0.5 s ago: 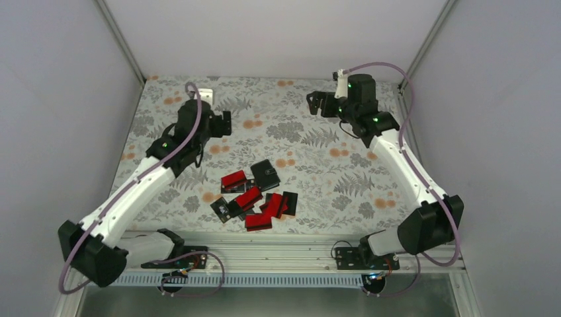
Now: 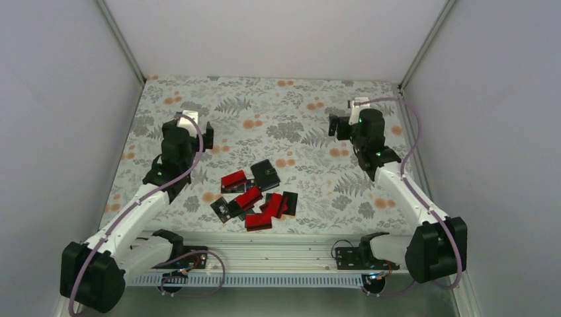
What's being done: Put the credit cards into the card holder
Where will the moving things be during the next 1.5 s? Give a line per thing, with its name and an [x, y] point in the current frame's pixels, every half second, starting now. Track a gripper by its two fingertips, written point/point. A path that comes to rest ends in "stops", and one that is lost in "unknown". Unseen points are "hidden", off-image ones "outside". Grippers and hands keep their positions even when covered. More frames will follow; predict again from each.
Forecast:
robot's left gripper: [177, 119]/[208, 123] [165, 140]/[194, 138] [164, 135]/[192, 135] [169, 133]/[197, 135]
robot's right gripper: [331, 114]/[360, 113] [343, 133]/[369, 133] stops

